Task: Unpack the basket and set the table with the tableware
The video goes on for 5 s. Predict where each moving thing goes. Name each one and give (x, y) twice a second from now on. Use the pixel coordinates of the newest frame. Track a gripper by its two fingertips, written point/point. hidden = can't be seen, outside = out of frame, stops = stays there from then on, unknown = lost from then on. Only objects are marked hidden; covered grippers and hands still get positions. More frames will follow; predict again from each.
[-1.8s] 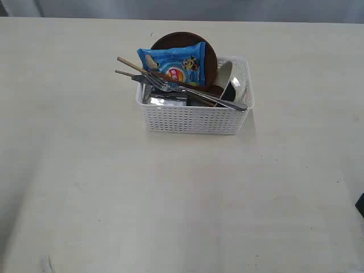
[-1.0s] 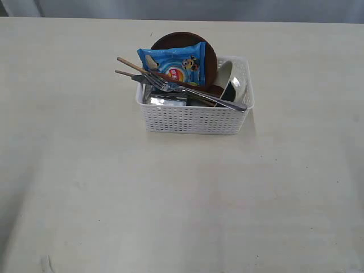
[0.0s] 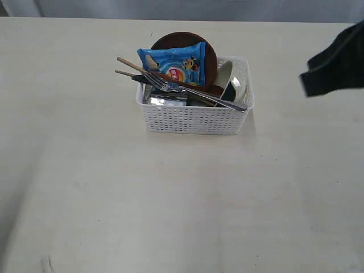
metal fork: (193, 93) (193, 93) (193, 93) (193, 93) (193, 93) (193, 93) (193, 93) (195, 82) (133, 117) (96, 152) (103, 169)
robot's right gripper: (318, 67)/(318, 67) (270, 96)/(270, 96) (206, 40)/(206, 40) (189, 68)/(189, 68) (192, 78)/(207, 60) (188, 99)/(201, 83) (189, 100)/(194, 93) (188, 85)/(189, 83) (142, 96)/(145, 95) (82, 159)/(86, 158) (103, 163)/(106, 162)

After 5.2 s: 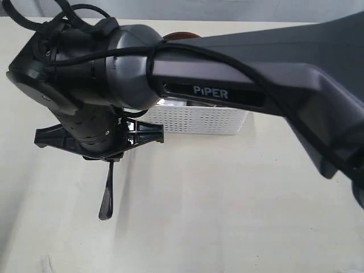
metal fork: (111, 164) (115, 166) (116, 169) (118, 167) stops
robot's right gripper: (111, 157)/(115, 157) (117, 161)/(120, 161) (117, 165)/(120, 165) (120, 161)/(123, 161) (108, 164)/(136, 163) (101, 130)/(132, 123) (181, 39)/(181, 39) (190, 86)/(190, 86) (166, 97)/(180, 80) (150, 89)/(164, 75) (148, 94)/(163, 80)

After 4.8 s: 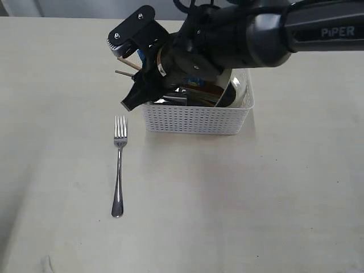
wooden chopstick: (167, 82) (169, 82) (169, 83) (169, 84) (169, 84) (170, 84) (170, 83) (170, 83) (170, 84) (170, 80) (173, 72)
wooden chopstick: (167, 87) (168, 85) (168, 83) (168, 84) (168, 85) (169, 84) (169, 83) (169, 83) (169, 85) (170, 82) (173, 75)
metal table knife: (179, 89) (178, 89) (177, 89) hidden hidden hidden (175, 89) hidden hidden (175, 86) (176, 80)
robot's right gripper: (145, 89)/(160, 75) (151, 89)/(165, 74) (160, 81)/(160, 81) (146, 97)/(158, 80) (147, 97)/(156, 83) (159, 89)/(159, 89) (162, 79)/(162, 79) (151, 98)/(171, 78) (147, 92)/(164, 73) (158, 80)/(160, 77) (154, 59)/(157, 56)

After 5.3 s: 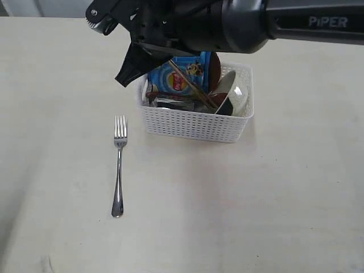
wooden chopstick: (175, 67) (165, 48) (171, 29) (240, 18) (326, 70) (337, 129) (325, 145) (315, 147) stops
wooden chopstick: (176, 72) (172, 81) (169, 87) (169, 87) (169, 87) (169, 87) (169, 87) (169, 87) (169, 87) (169, 87) (171, 84)
metal table knife: (177, 76) (175, 83) (174, 89) (173, 90) (173, 90) (173, 90) (173, 90) (173, 90) (173, 90) (173, 90) (173, 85)
robot's right gripper: (152, 49)/(155, 45) (147, 33)/(150, 29) (139, 7)/(143, 4) outside (342, 45)/(347, 45) (325, 114)/(330, 114) (310, 121)/(335, 123) (282, 68)/(290, 69) (166, 59)/(167, 58) (154, 87)/(166, 74) (159, 85)/(161, 82)

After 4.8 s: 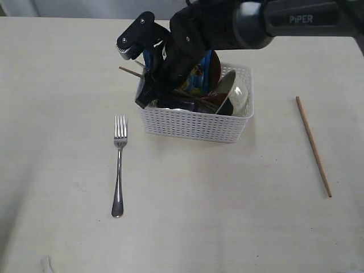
wooden chopstick: (169, 88) (173, 76) (174, 46) (178, 24) (228, 11) (273, 6) (285, 36) (318, 86) (328, 118) (319, 138) (315, 147)
metal table knife: (173, 89) (171, 78) (164, 49) (166, 32) (209, 17) (249, 10) (257, 43) (287, 98) (291, 130) (275, 143) (266, 150)
robot's right gripper: (154, 92)/(164, 81) (156, 72)/(158, 70) (153, 35)/(156, 32) (154, 9)/(157, 6) outside outside (251, 8)/(255, 6) (309, 33)/(314, 32) (286, 125)/(289, 125) (281, 133)/(283, 133) (298, 130)/(300, 130)

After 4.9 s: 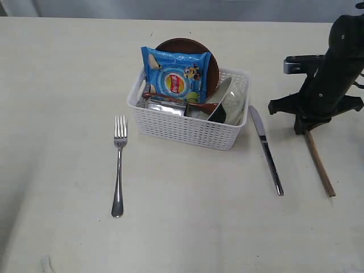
wooden chopstick: (313, 147) (305, 146) (302, 146) stops
robot's left gripper: outside outside outside outside outside outside outside (32, 47)/(32, 47) (102, 94)/(102, 94) (157, 124)/(157, 124) (205, 152)/(205, 152)
robot's right gripper: (297, 132)/(300, 132) (289, 126)/(309, 126) (311, 97)/(315, 97) (317, 56)/(317, 56) (362, 102)/(362, 102) outside (361, 170)/(361, 170) (360, 170)/(361, 170) (360, 170)/(361, 170) (360, 170)/(361, 170) outside

